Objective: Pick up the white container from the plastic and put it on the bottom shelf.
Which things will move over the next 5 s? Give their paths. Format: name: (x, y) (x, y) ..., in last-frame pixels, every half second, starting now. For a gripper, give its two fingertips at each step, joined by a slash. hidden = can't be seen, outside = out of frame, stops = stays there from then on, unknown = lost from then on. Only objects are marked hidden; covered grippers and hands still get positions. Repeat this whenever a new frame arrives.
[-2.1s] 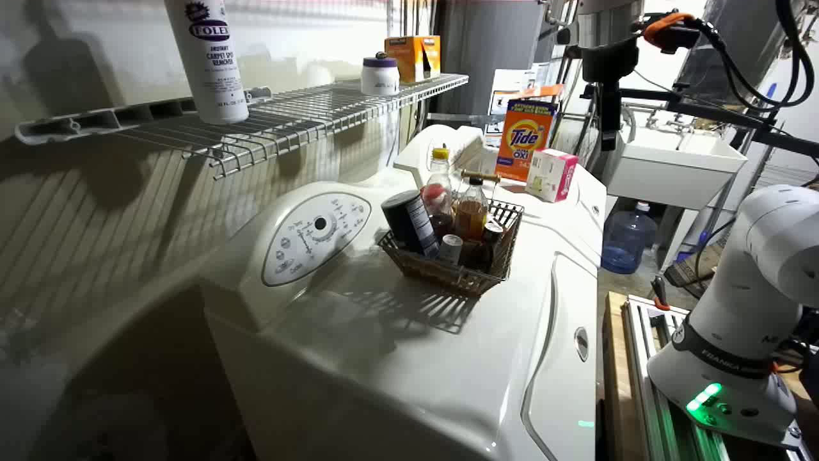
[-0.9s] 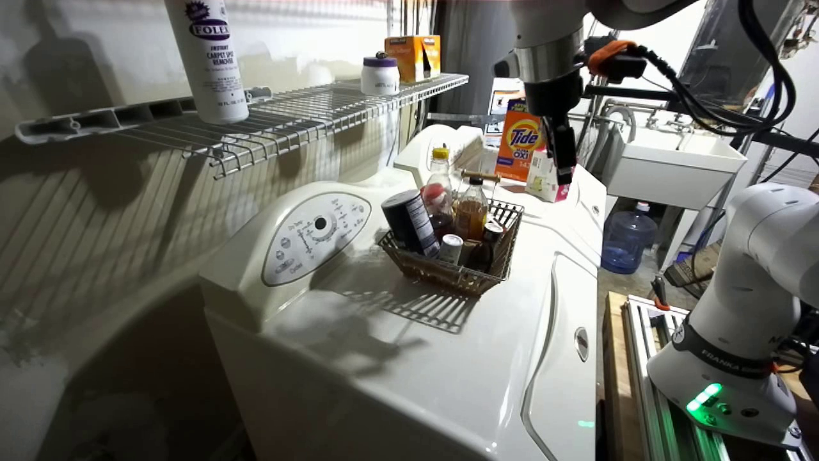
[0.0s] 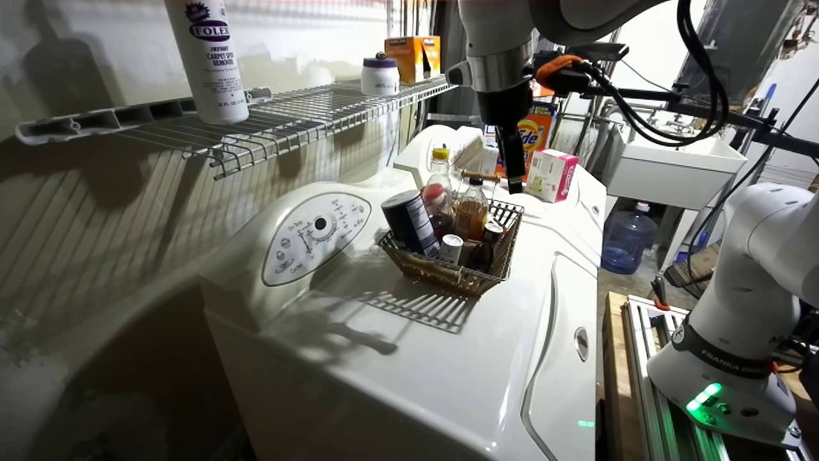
small white cylindrical container: (449, 255) (449, 255) (449, 255) (449, 255) (449, 255) (449, 255) (449, 255) (449, 255) (450, 254) (454, 243) (458, 209)
gripper: (508, 165)/(515, 190) (500, 169)/(503, 195) (475, 183)/(466, 209) (460, 213)/(452, 240) (457, 229)/(448, 254) (463, 235)/(455, 258) (464, 234)/(455, 257) (460, 229)/(450, 251) (456, 239)/(450, 254) (459, 230)/(455, 241) (476, 191)/(472, 202)

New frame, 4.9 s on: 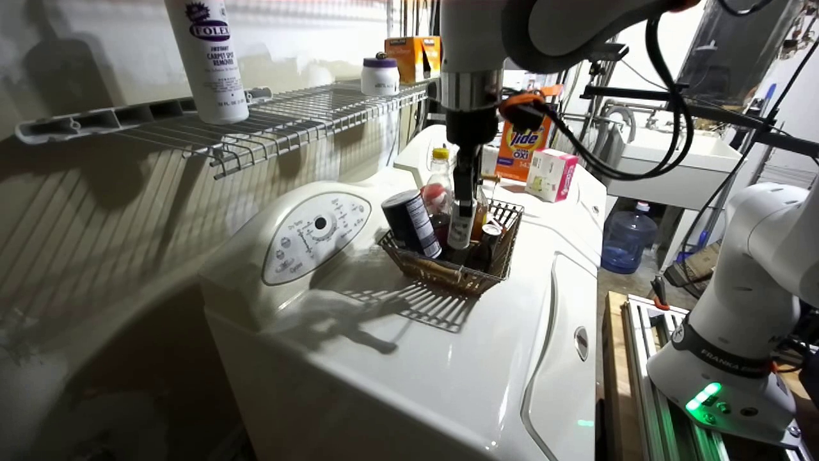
small white cylindrical container: (461, 225) (451, 166) (439, 112) (408, 101) (377, 89) (354, 83) (342, 95) (332, 90) (324, 91) (320, 95) (317, 97)
gripper: (470, 205)/(466, 216) (481, 140)/(477, 149) (449, 89)/(443, 96) (407, 76)/(400, 83) (390, 70)/(382, 77) (369, 65)/(358, 69) (359, 78)/(344, 79) (350, 75)/(330, 72) (343, 77)/(321, 72) (339, 84)/(315, 79) (336, 85)/(312, 80)

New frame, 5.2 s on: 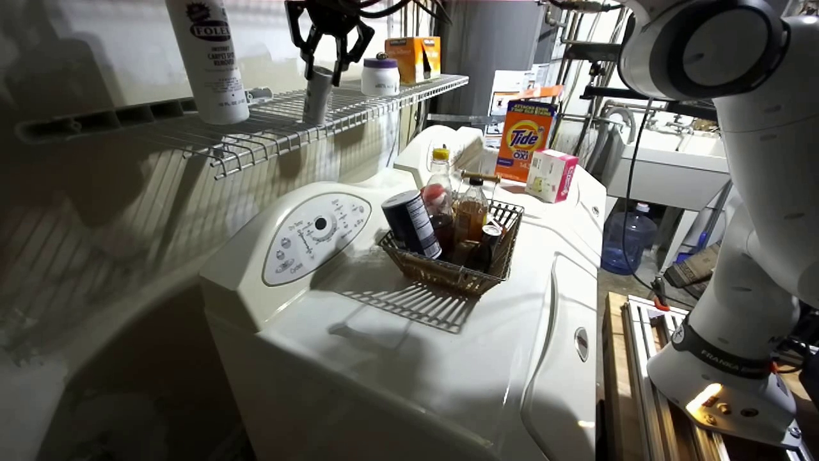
gripper: (335, 84)/(311, 78) (331, 82)/(307, 76) (335, 85)/(300, 76) (342, 85)/(292, 73) (344, 69)/(294, 56) (377, 52)/(333, 55) (395, 34)/(365, 47) (402, 46)/(386, 65) (414, 77)/(401, 97) (414, 80)/(402, 99) (440, 100)/(432, 115)

